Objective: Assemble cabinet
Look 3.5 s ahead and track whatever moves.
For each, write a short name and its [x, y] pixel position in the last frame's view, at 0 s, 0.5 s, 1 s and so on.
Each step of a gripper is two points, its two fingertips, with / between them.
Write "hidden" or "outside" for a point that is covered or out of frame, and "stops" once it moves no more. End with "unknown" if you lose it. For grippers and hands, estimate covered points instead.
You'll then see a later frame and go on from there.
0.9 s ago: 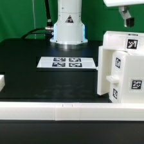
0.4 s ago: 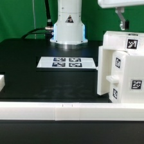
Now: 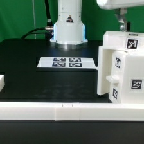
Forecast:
gripper: [129, 31]/outside [134, 33]/outside [132, 43]/[133, 35] [130, 44]/[132, 38] [126, 43]/[136, 38] [121, 41]/[143, 40] [121, 40]/outside [116, 39]/outside

